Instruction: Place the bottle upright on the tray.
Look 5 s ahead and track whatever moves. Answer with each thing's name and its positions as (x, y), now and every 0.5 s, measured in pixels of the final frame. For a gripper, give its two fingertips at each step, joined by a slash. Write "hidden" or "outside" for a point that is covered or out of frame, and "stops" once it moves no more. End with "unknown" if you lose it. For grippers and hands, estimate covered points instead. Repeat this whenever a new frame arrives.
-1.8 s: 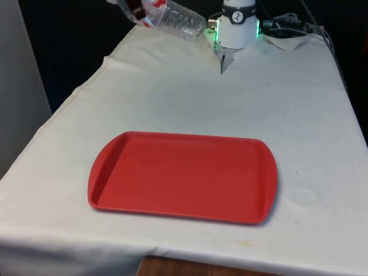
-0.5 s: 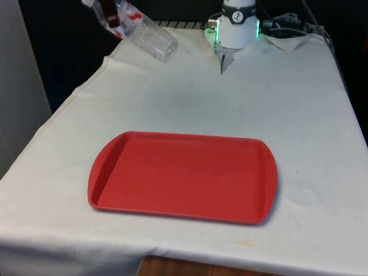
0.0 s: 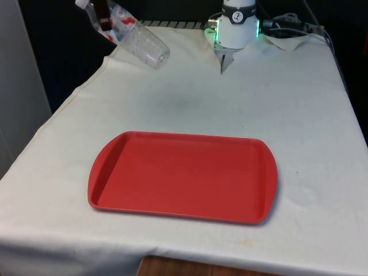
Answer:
clear plastic water bottle: (126, 30) (116, 34) (106, 38) (99, 41) (93, 43) (94, 46) (100, 49) (106, 52) (113, 56) (117, 61) (119, 65)
black two-finger gripper: (109, 17)/(106, 28) (99, 19)/(97, 30) (90, 20)/(87, 31) (82, 22)/(80, 33) (78, 24)/(76, 35) (78, 26)/(77, 38) (83, 29)/(83, 42) (89, 33)/(91, 46) (95, 37)/(98, 50) (100, 41)/(103, 53) (102, 46)/(106, 58)

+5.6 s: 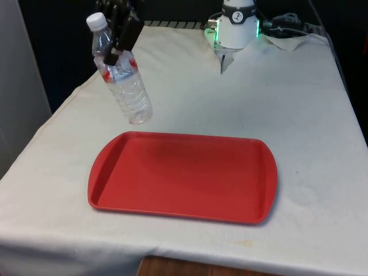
clear plastic water bottle: (121, 71) (128, 77) (133, 84) (141, 93) (147, 100) (154, 105) (164, 109) (174, 115) (178, 121) (179, 127) (179, 135)
black two-finger gripper: (104, 51)/(109, 63) (111, 57)/(117, 70) (118, 66)/(125, 77) (127, 75)/(135, 86) (134, 82)/(143, 93) (141, 86)/(151, 97) (151, 91)/(163, 102) (162, 97)/(174, 107) (165, 104)/(177, 113) (166, 111)/(179, 120) (166, 118)/(179, 127)

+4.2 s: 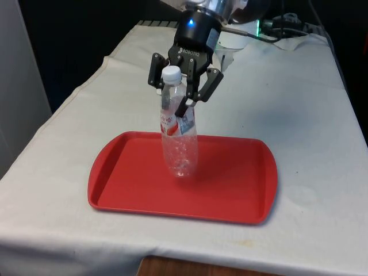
clear plastic water bottle: (179, 123) (179, 130) (179, 137) (179, 137) (179, 139) stops
black two-finger gripper: (166, 106)/(179, 116) (166, 114)/(179, 123) (166, 121)/(179, 130) (166, 121)/(179, 130) (166, 122)/(179, 131) (166, 122)/(179, 131) (166, 122)/(179, 132) (166, 123)/(179, 132) (166, 124)/(179, 133) (165, 125)/(180, 134) (163, 125)/(182, 135)

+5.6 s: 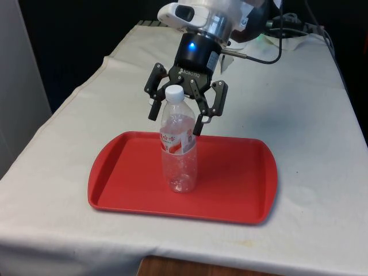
black two-finger gripper: (152, 120)/(196, 135) (152, 118)/(196, 134) (152, 112)/(197, 128) (158, 104)/(203, 118) (161, 93)/(205, 105) (155, 74)/(201, 86) (151, 55)/(197, 65) (147, 44)/(193, 53) (140, 38)/(184, 45) (135, 38)/(176, 47) (132, 40)/(171, 49)

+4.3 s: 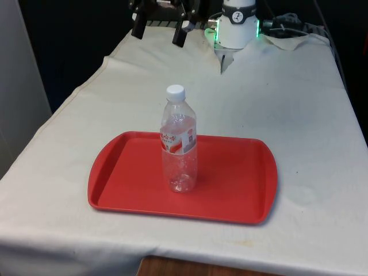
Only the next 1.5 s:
black two-finger gripper: (136, 37)/(178, 45) (133, 39)/(173, 48) (130, 41)/(168, 51) (127, 43)/(163, 54)

